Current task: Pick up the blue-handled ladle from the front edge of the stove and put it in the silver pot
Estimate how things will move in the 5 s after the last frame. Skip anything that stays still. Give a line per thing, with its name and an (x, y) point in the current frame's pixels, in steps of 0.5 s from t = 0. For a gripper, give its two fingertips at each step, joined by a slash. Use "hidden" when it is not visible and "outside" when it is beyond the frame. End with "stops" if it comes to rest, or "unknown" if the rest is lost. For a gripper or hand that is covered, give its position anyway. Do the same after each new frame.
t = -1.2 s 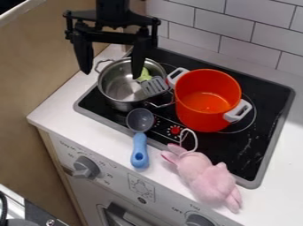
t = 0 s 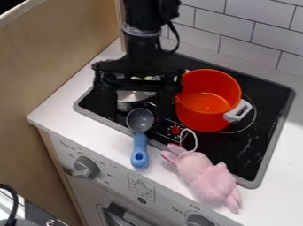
blue-handled ladle: (140, 137) (140, 137) (140, 137) (140, 137) (129, 133) (112, 105) (102, 65) (111, 48) (122, 50) (126, 60) (125, 70)
black robot gripper: (110, 120)/(161, 122) (116, 136)/(165, 136) (119, 147)/(165, 147) (118, 152)/(159, 151) (114, 148)/(141, 148) (100, 119)/(122, 121) (89, 77)/(111, 81) (99, 59)/(118, 63) (112, 60)/(129, 64) (112, 64)/(135, 68) (104, 62)/(137, 67)

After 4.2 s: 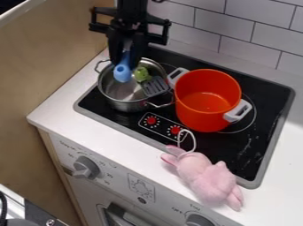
blue-handled ladle: (126, 54) (125, 64) (125, 74) (125, 82) stops
black robot gripper: (116, 65)/(133, 68) (109, 63)/(136, 67) (101, 62)/(138, 66) (97, 63)/(142, 68) (102, 75)/(151, 81) (107, 86)/(161, 93) (118, 92)/(172, 100) (136, 77)/(189, 88) (148, 61)/(197, 71) (146, 53)/(194, 62) (141, 50)/(188, 59)

